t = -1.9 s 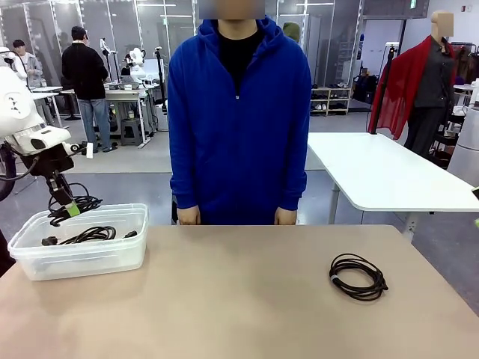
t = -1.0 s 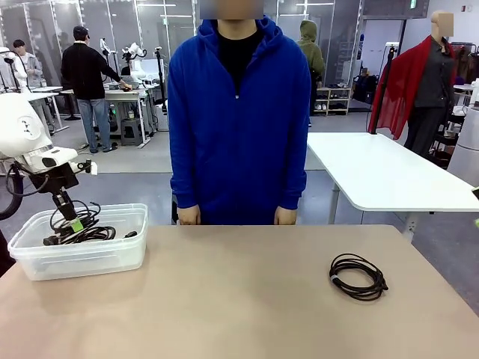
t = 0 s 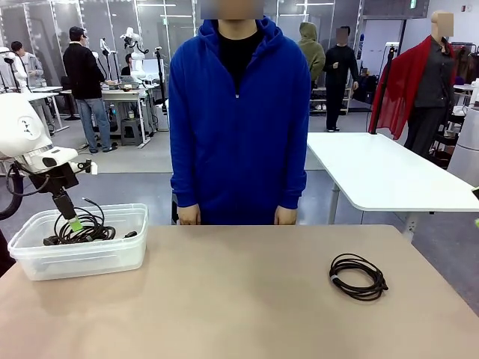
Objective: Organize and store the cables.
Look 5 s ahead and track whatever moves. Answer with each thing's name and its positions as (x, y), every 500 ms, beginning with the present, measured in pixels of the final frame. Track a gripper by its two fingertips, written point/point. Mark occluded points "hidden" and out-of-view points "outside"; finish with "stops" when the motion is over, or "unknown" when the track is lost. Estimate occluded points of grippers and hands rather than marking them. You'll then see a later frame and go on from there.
robot's left gripper: (76, 230)/(73, 220) (76, 230)/(74, 220) (76, 230)/(74, 220) (76, 230)/(74, 220) (76, 230)/(74, 220) (76, 230)/(74, 220) (66, 230)/(66, 219) (55, 234)/(54, 219) (46, 229)/(44, 208) (46, 236)/(45, 212) (42, 236)/(42, 211)
robot's right gripper: (472, 198)/(474, 226) (472, 198)/(474, 226) (472, 198)/(474, 226) (472, 198)/(474, 226) (472, 198)/(474, 226) (472, 198)/(474, 226) (453, 188)/(442, 210) (434, 186)/(416, 201) (416, 190)/(395, 201) (392, 201)/(366, 211) (382, 228)/(355, 236)

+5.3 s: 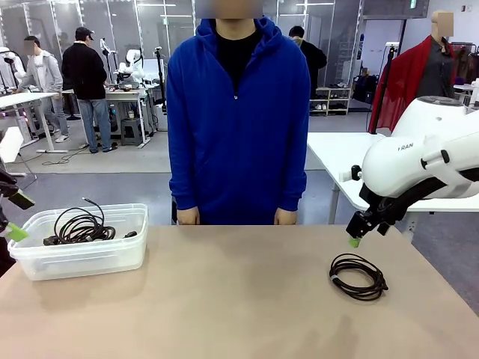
coiled black cable with grey tie: (358, 277) (358, 277) (358, 277) (358, 277) (358, 277) (358, 277) (358, 277) (358, 277) (359, 277) (360, 274) (361, 266)
robot's right gripper: (381, 234)/(354, 244) (379, 242)/(352, 251) (379, 242)/(352, 251) (376, 254)/(349, 261) (361, 264)/(333, 268) (354, 272)/(325, 274) (351, 276)/(322, 278) (346, 278)/(324, 279) (340, 280)/(330, 281) (337, 279)/(334, 279) (338, 266)/(334, 267)

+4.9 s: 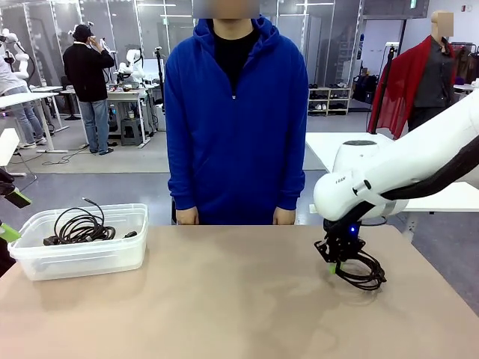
coiled black cable with grey tie: (361, 268) (360, 256) (344, 251) (320, 251) (298, 253) (283, 255) (271, 257) (261, 266) (255, 278) (254, 283) (254, 283)
robot's right gripper: (338, 270)/(333, 270) (338, 254)/(334, 255) (319, 252)/(315, 253) (296, 254)/(291, 255) (272, 256)/(267, 258) (260, 257)/(255, 258) (249, 258)/(244, 259) (238, 264)/(233, 265) (235, 277)/(228, 278) (247, 266)/(215, 272) (248, 264)/(216, 269)

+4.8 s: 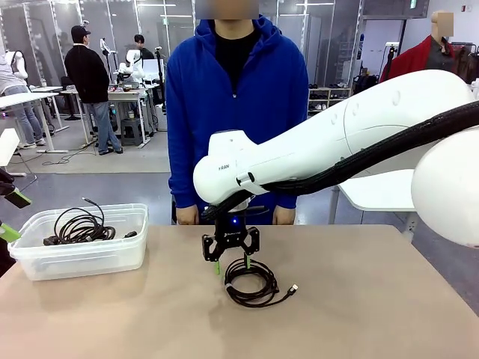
robot's left gripper: (13, 239)/(25, 207) (13, 239)/(25, 207) (13, 239)/(25, 207) (13, 239)/(25, 207) (13, 239)/(25, 207) (13, 239)/(25, 207) (13, 239)/(25, 207) (44, 259)/(54, 226) (100, 260)/(101, 229) (127, 275)/(126, 244) (159, 274)/(149, 249)
robot's right gripper: (246, 267)/(218, 271) (249, 261)/(216, 266) (258, 258)/(225, 265) (296, 236)/(266, 244) (345, 214)/(316, 218) (391, 207)/(367, 214) (432, 233)/(411, 242) (453, 234)/(445, 250) (452, 239)/(448, 257) (452, 243)/(449, 262) (452, 243)/(449, 262)

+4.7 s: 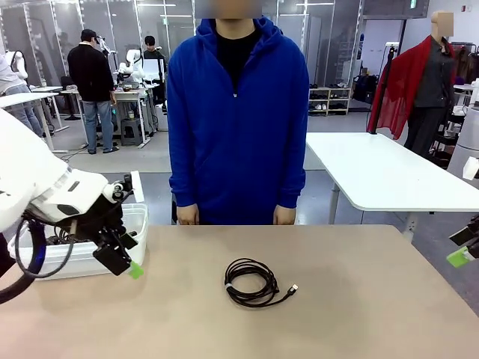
robot's left gripper: (136, 275)/(133, 246) (178, 273)/(164, 249) (206, 283)/(189, 257) (208, 284)/(191, 258) (208, 284)/(191, 258) (227, 283)/(206, 261) (234, 282)/(210, 262) (236, 274)/(211, 258) (238, 275)/(212, 261) (241, 277)/(214, 264) (245, 279)/(217, 267)
robot's right gripper: (452, 243)/(449, 262) (452, 243)/(449, 262) (452, 243)/(449, 261) (453, 243)/(449, 261) (453, 243)/(449, 261) (453, 243)/(449, 261) (453, 243)/(449, 262) (467, 235)/(465, 252) outside outside outside

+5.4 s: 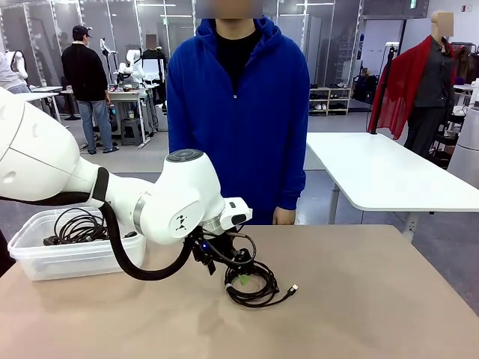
coiled black cable with grey tie: (254, 283) (254, 283) (254, 283) (254, 283) (254, 283) (253, 284) (251, 284) (249, 282) (250, 276) (251, 270) (251, 267)
robot's left gripper: (245, 281)/(216, 271) (244, 286)/(210, 282) (239, 289)/(203, 287) (242, 281)/(207, 283) (245, 289)/(210, 291) (240, 290)/(214, 292) (229, 287)/(219, 288) (226, 286)/(224, 287) (234, 269)/(229, 269) (229, 258)/(224, 258) (230, 258)/(225, 258)

